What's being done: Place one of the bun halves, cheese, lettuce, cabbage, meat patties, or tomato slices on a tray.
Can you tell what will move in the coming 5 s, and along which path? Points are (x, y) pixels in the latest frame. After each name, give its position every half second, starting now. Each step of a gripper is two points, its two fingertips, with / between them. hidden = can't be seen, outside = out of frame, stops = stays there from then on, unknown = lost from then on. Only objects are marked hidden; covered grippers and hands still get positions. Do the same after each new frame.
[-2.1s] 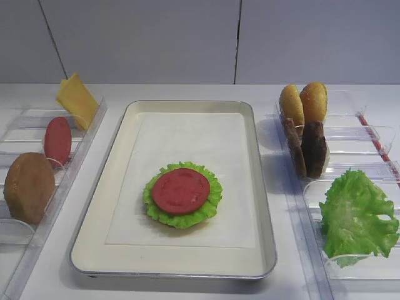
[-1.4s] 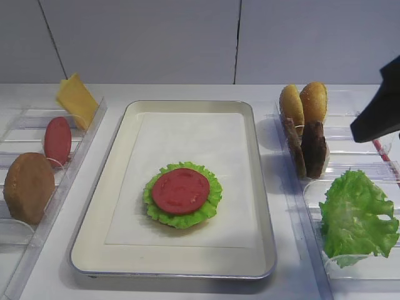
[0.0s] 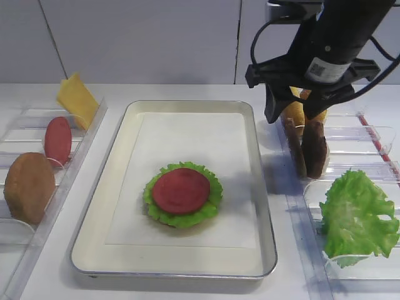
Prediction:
brown meat patty: (295, 148) (295, 148) (296, 148) (296, 148) (299, 147) (300, 138) (269, 129) (206, 131) (173, 145) (172, 162) (173, 171)
robot's right gripper: (271, 117)/(302, 114) (273, 130)/(303, 127) (272, 137)/(300, 134) (275, 145)/(299, 142) (289, 145)/(300, 144) (293, 132)/(303, 131) (274, 117)/(285, 117) (202, 115)/(211, 118) (174, 131)/(182, 136) (174, 156)/(180, 160) (176, 165)/(183, 170)

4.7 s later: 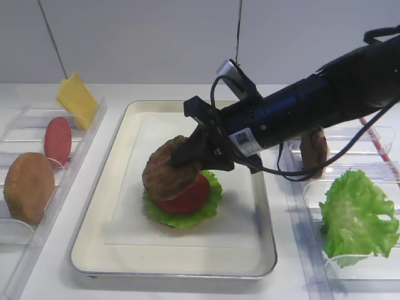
brown meat patty: (172, 168) (174, 173) (176, 178) (180, 180) (182, 183) (182, 184) (183, 186) stops
robot's right gripper: (175, 159)/(181, 163) (177, 166)/(183, 171) (180, 170)/(187, 174) (183, 170)/(194, 177) (182, 172)/(198, 182) (186, 172)/(203, 182) (196, 179)/(215, 188) (211, 145)/(233, 151) (271, 113)/(297, 114) (384, 69)/outside outside

